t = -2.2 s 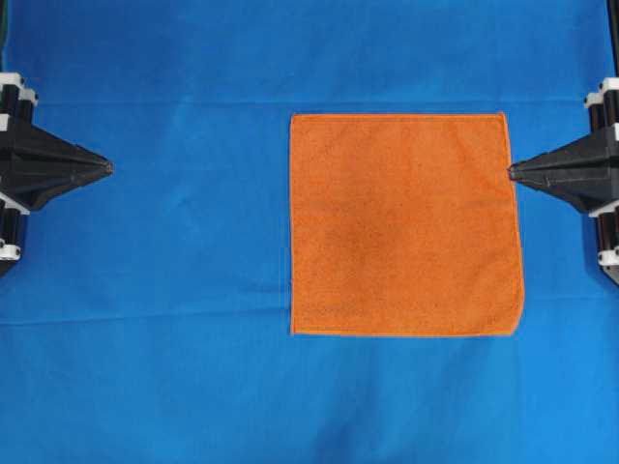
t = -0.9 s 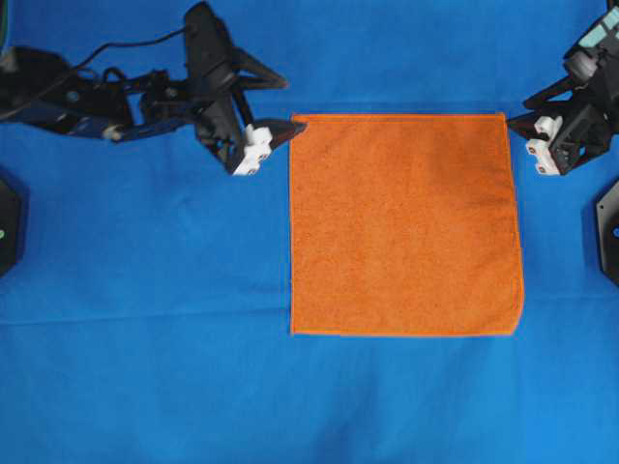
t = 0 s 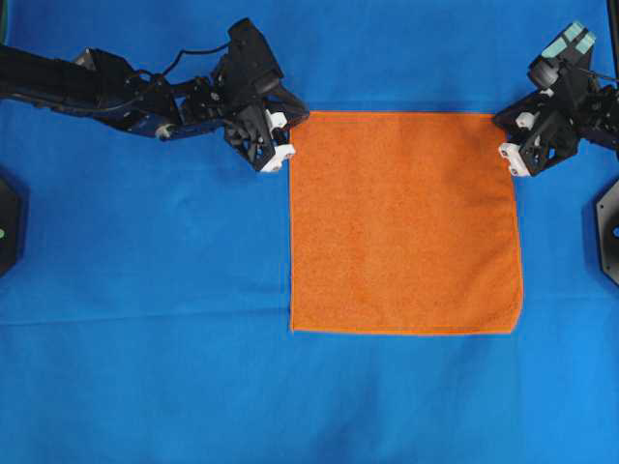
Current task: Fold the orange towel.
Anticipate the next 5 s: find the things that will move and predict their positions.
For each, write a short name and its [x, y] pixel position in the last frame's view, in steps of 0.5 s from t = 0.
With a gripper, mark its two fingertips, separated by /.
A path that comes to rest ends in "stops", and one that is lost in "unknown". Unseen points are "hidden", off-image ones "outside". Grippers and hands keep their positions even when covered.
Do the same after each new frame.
orange towel: [404, 223] [405, 225] [405, 226] [406, 238] [407, 263] [405, 276] stops
robot's left gripper: [307, 110]/[310, 117] [306, 114]/[308, 117] [310, 106]/[312, 110] [310, 153]/[312, 156] [306, 254]/[306, 258] [299, 313]/[299, 318] [300, 310]/[300, 315] [304, 280]/[299, 337] [305, 205]/[306, 259] [301, 194]/[305, 242] [299, 215]/[301, 233]
robot's right gripper: [492, 125]/[503, 114] [491, 122]/[502, 111] [503, 116]/[514, 104] [506, 154]/[516, 142] [516, 245]/[521, 230] [518, 305]/[521, 289] [510, 315]/[514, 299] [508, 336]/[514, 284] [500, 251]/[518, 200] [491, 255]/[509, 206] [488, 249]/[494, 232]

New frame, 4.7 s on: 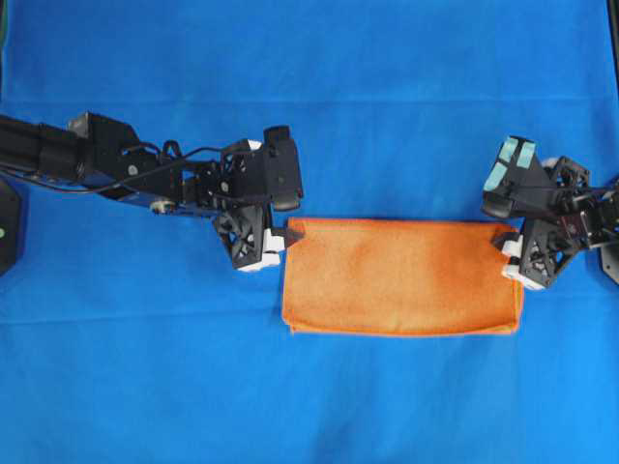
orange towel: [403, 277] [399, 278] [395, 279] [405, 256] [401, 224] [388, 184] [383, 164] [409, 169] [419, 180] [378, 188] [369, 188]
robot's left gripper: [299, 198]/[304, 242] [303, 227]/[303, 232] [298, 225]/[299, 230] [301, 226]/[300, 232] [306, 254]/[305, 261] [346, 272]/[345, 278] [372, 273]/[371, 280] [434, 281]/[432, 288] [431, 286]/[430, 293] [346, 290]/[345, 296] [348, 272]/[345, 320]
robot's right gripper: [489, 257]/[507, 209] [484, 259]/[487, 242] [491, 250]/[496, 233] [510, 221]/[515, 203] [494, 170]/[502, 152] [437, 75]/[448, 59] [372, 42]/[382, 25] [416, 49]/[427, 32] [403, 66]/[413, 50] [347, 79]/[355, 62] [337, 96]/[357, 49]

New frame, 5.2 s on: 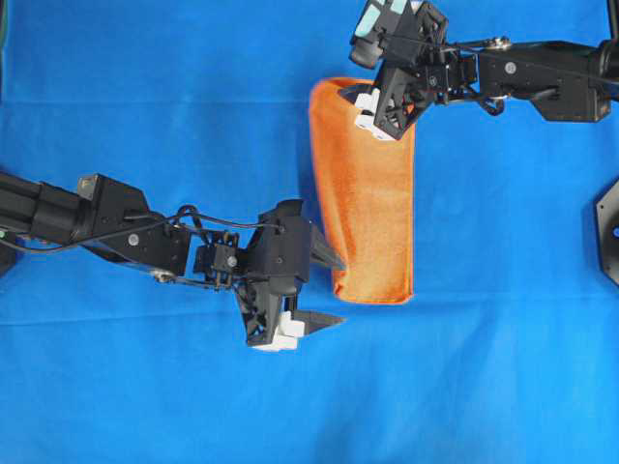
orange towel: [367, 188] [357, 190] [357, 190] [357, 190] [357, 190] [357, 190] [357, 188] [357, 179] [357, 167] stops
robot's left gripper: [347, 267]/[343, 325] [308, 253]/[301, 312] [236, 158]/[239, 216] [202, 138]/[207, 195] [266, 102]/[277, 157] [295, 71]/[314, 115] [309, 69]/[321, 94] [319, 87]/[320, 91] [317, 70]/[318, 74] [314, 56]/[316, 60] [320, 96]/[320, 101]
robot's right gripper: [335, 100]/[358, 46] [362, 97]/[386, 42] [438, 152]/[457, 92] [455, 176]/[470, 115] [434, 126]/[461, 74] [402, 115]/[428, 71] [397, 114]/[418, 78] [399, 107]/[408, 93] [405, 94]/[415, 80] [402, 76]/[413, 61] [407, 98]/[417, 81]

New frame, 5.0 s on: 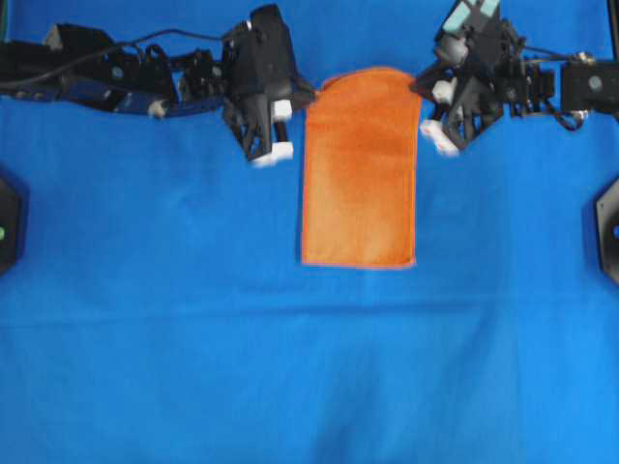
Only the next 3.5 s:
orange towel: [360, 169] [360, 203] [359, 210] stops
robot's left gripper: [320, 96]/[320, 100] [306, 187]/[306, 191] [305, 232]/[305, 236] [305, 216]/[303, 250] [268, 202]/[262, 251] [171, 171]/[165, 226] [109, 174]/[103, 227] [100, 175]/[94, 227]
robot's right gripper: [407, 97]/[417, 80] [411, 191]/[417, 173] [409, 235]/[414, 218] [400, 268]/[411, 217] [437, 243]/[449, 188] [510, 199]/[522, 138] [531, 209]/[539, 151] [530, 213]/[537, 154]

